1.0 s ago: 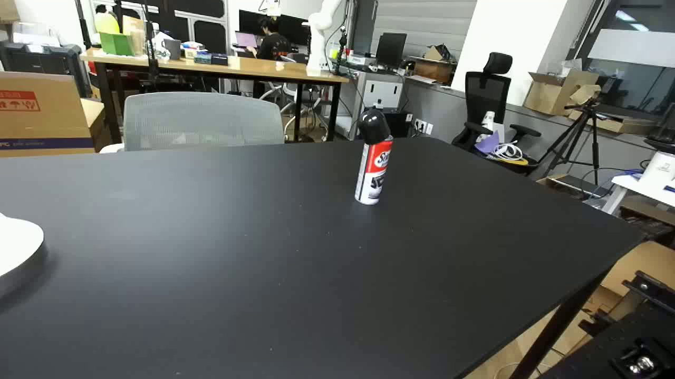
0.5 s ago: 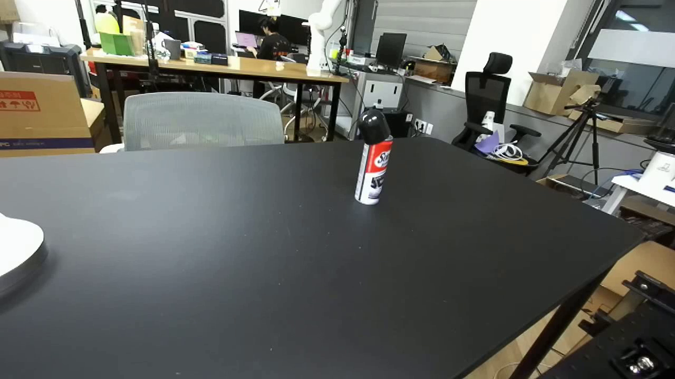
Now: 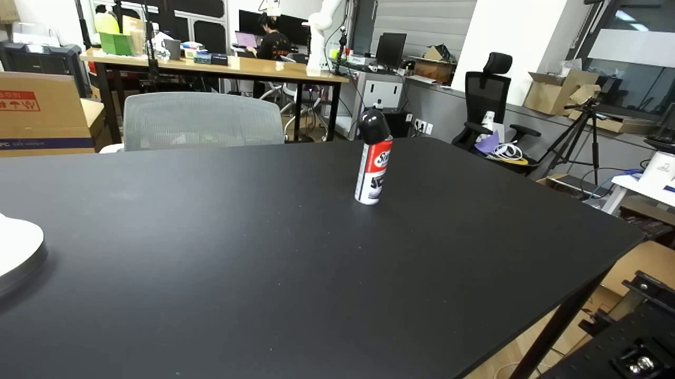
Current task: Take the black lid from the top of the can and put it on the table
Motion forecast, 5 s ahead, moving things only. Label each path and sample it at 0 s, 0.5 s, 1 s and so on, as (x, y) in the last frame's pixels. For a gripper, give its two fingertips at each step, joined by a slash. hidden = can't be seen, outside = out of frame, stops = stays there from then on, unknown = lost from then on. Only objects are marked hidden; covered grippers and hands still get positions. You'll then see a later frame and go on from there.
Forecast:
black lid: (373, 125) (373, 125) (373, 125) (373, 125) (373, 125) (373, 125) (371, 123) (362, 124) (347, 126) (339, 162) (336, 206)
black robot gripper: outside (460, 42)/(483, 42) (397, 80)/(422, 71) (394, 90)/(419, 81) (381, 116)/(407, 107) (363, 127)/(387, 117) (358, 123)/(378, 115) (347, 122)/(367, 115) (332, 123)/(354, 117) (325, 155)/(347, 151) (322, 200)/(345, 196)

